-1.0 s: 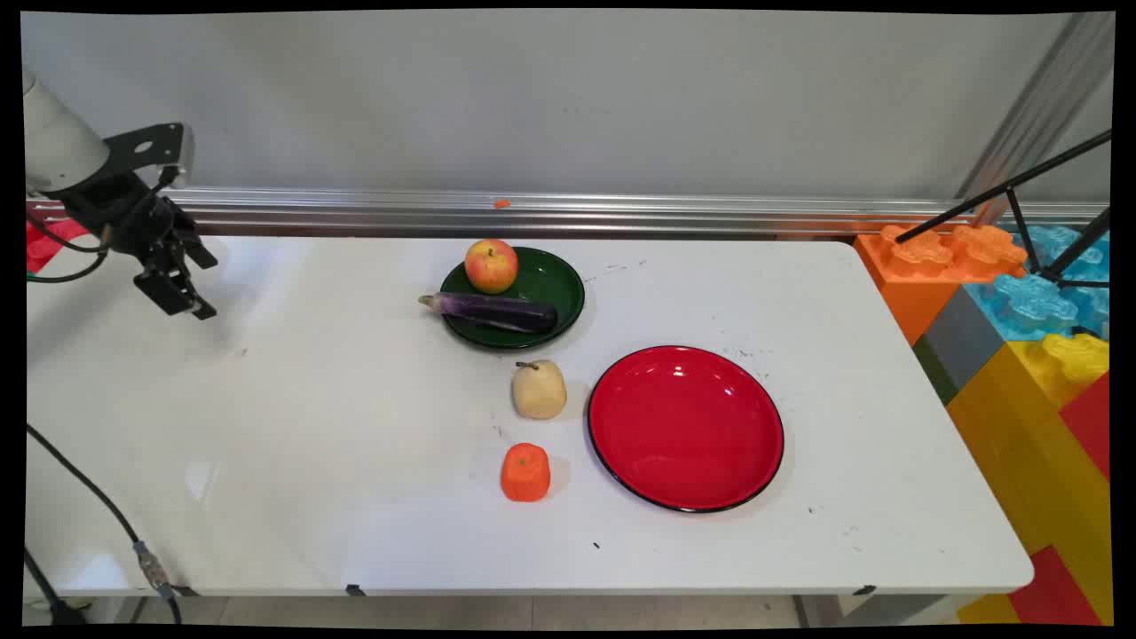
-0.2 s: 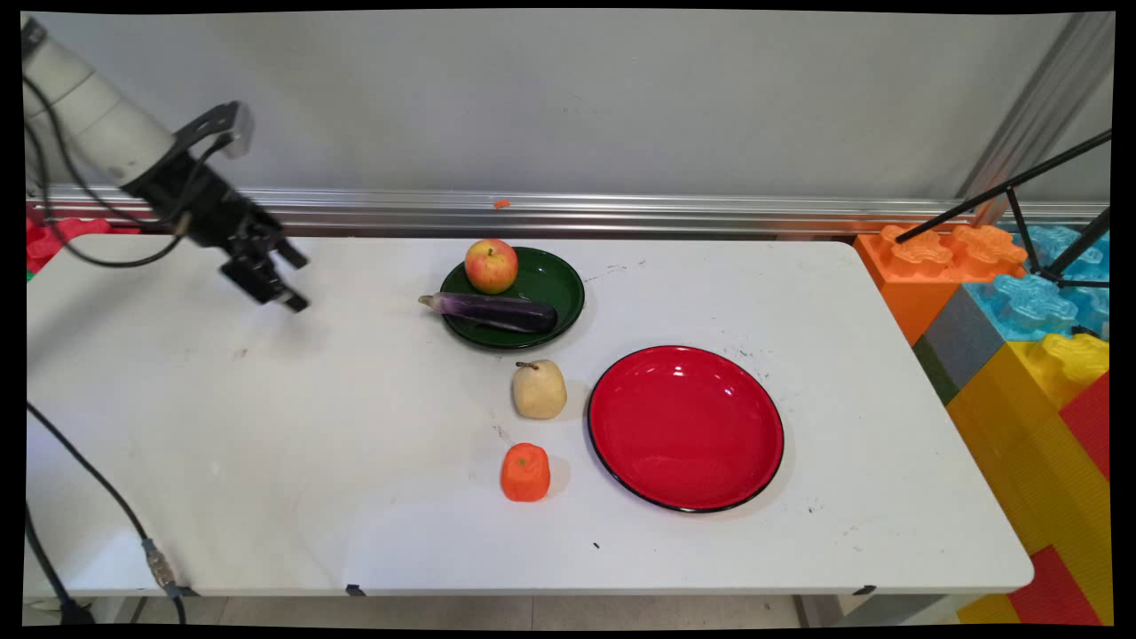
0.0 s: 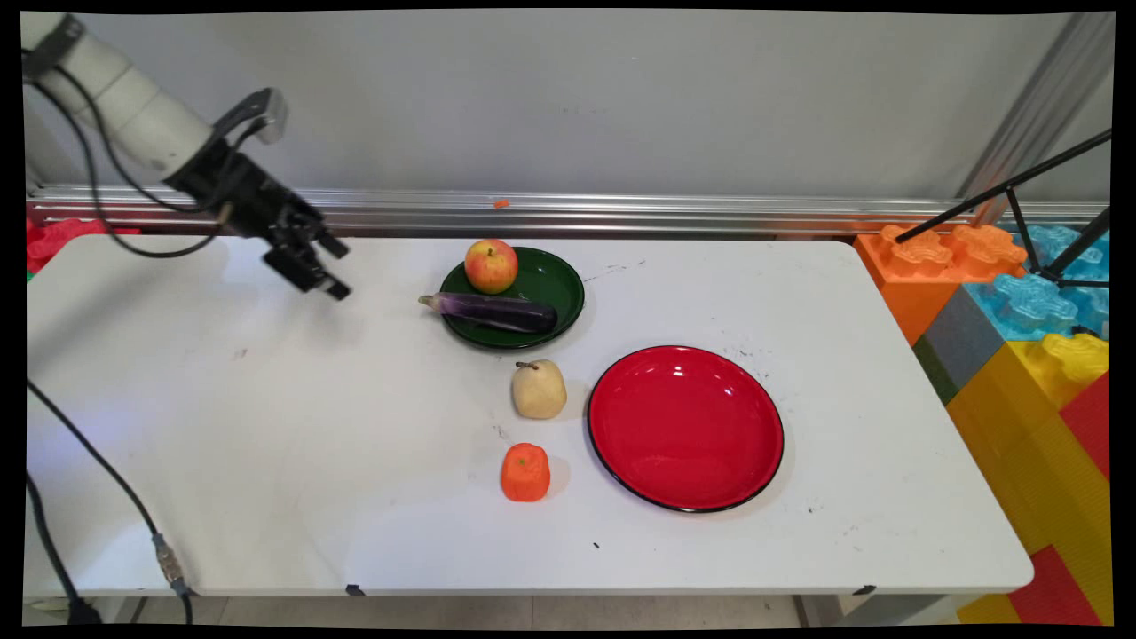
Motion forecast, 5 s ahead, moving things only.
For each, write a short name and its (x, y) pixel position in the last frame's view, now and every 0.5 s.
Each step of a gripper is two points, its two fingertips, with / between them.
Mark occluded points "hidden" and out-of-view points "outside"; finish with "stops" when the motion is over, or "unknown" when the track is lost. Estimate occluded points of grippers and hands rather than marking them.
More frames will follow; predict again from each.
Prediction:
purple eggplant: (493, 312) (493, 312) (493, 312) (493, 312) (494, 312) (499, 304) (502, 286) (462, 298) (421, 357) (415, 405) (422, 443)
black robot gripper: (343, 293)/(343, 252) (402, 296)/(398, 258) (440, 314)/(438, 275) (455, 324)/(453, 287) (464, 322)/(466, 290) (460, 311)/(464, 291) (456, 293)/(460, 275) (415, 311)/(418, 287) (369, 361)/(379, 337) (366, 400)/(381, 379) (379, 432)/(397, 413)

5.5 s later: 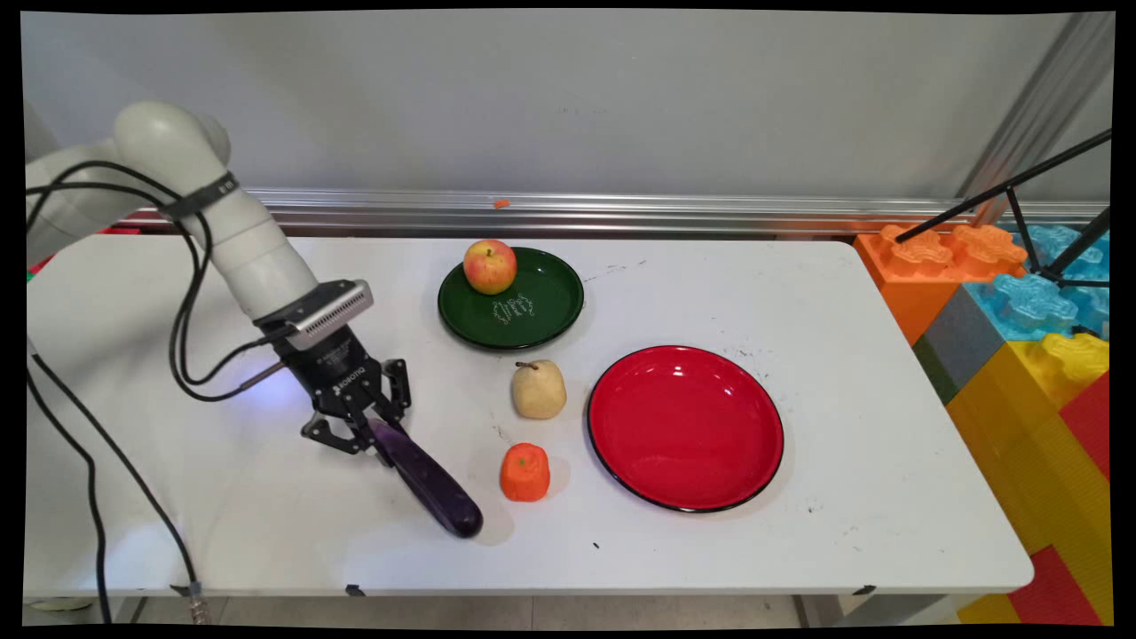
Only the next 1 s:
black robot gripper: (391, 461)/(412, 446) (393, 471)/(427, 441) (396, 481)/(442, 437)

